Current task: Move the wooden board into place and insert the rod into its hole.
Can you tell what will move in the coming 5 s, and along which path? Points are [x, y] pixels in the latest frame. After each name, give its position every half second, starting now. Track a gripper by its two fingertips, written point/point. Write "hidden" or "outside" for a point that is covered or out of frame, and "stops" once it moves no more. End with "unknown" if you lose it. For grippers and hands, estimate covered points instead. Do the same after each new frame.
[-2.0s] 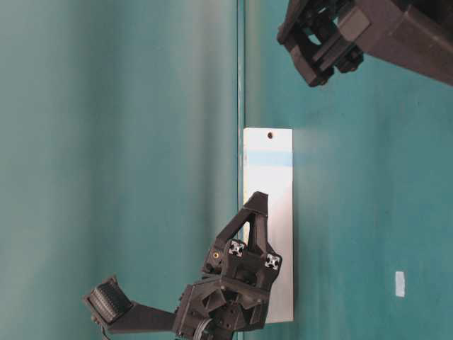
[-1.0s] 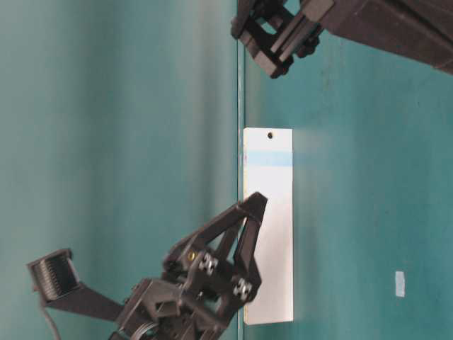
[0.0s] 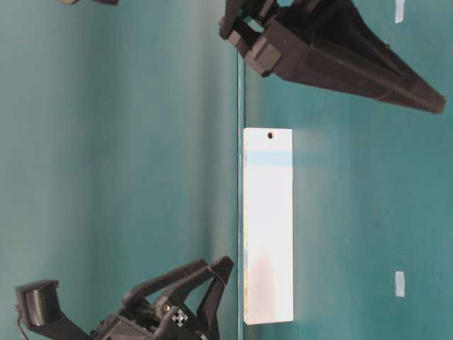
white wooden board: [268, 225] [268, 225] [268, 225] [268, 225] [269, 225] [261, 218] [248, 197] [290, 170] [330, 148] [352, 141] [360, 137]
left gripper: [230, 259]/[205, 261] [255, 272]/[230, 276] [282, 256]/[253, 263] [297, 247]/[267, 255] [287, 242]/[275, 248] [278, 236]/[267, 242] [268, 219]/[257, 227] [314, 196]/[299, 207] [357, 175]/[339, 189] [381, 167]/[361, 182] [392, 159]/[371, 175]
right gripper: [442, 107]/[444, 103] [435, 107]/[437, 103] [436, 104]/[438, 99] [440, 98]/[442, 93] [442, 93]/[444, 89] [441, 93]/[442, 89] [428, 93]/[430, 89] [421, 87]/[423, 82] [415, 81]/[418, 76] stops

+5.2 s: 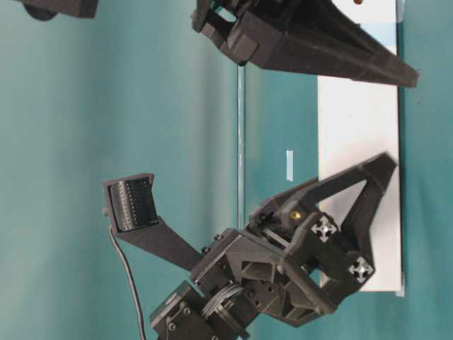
left gripper: [393, 157]/[372, 173] [392, 160]/[371, 176] [392, 163]/[371, 179] [391, 164]/[371, 179] [396, 168]/[375, 183] [400, 171]/[379, 186] [404, 174]/[382, 188] [407, 177]/[386, 191] stops
right gripper: [415, 81]/[418, 76] [437, 113]/[446, 52] [451, 173]/[452, 98] [452, 244]/[452, 163] [452, 242]/[452, 171] [452, 234]/[452, 181] [452, 231]/[452, 195] [452, 227]/[452, 210] [452, 248]/[452, 235] [452, 276]/[452, 264] [433, 290]/[434, 279]

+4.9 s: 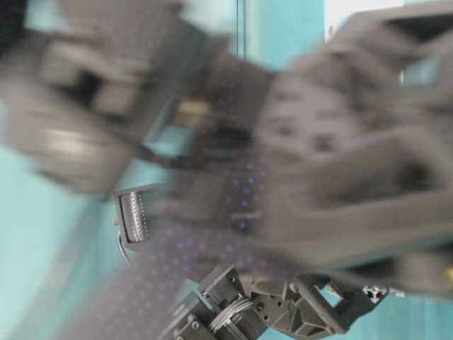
white wooden board: [365, 138] [367, 138] [368, 138] [369, 138] [369, 138] [370, 138] [373, 137] stops
short wooden rod: hidden hidden [225, 174] [193, 122] [151, 46] [135, 11] hidden hidden [223, 1] [268, 20] [293, 26]
right gripper: [452, 297]/[452, 287] [352, 261]/[357, 247] [250, 225]/[261, 208] [176, 155]/[189, 138] [131, 71]/[143, 59] [114, 30]/[125, 21] outside outside [199, 13]/[210, 7] [245, 33]/[257, 26] [270, 41]/[282, 33]

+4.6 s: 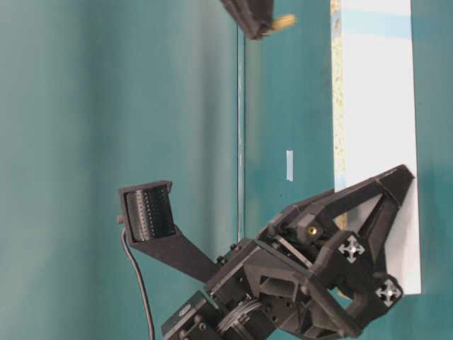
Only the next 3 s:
short wooden rod: [279, 24] [297, 27] [315, 29] [326, 30] [326, 29] [325, 28] [330, 25]
right gripper: [256, 38]/[268, 30] [273, 41]/[286, 34] [291, 45]/[304, 38] [302, 46]/[314, 38] [303, 43]/[315, 35] [302, 40]/[314, 33] [308, 35]/[321, 28]

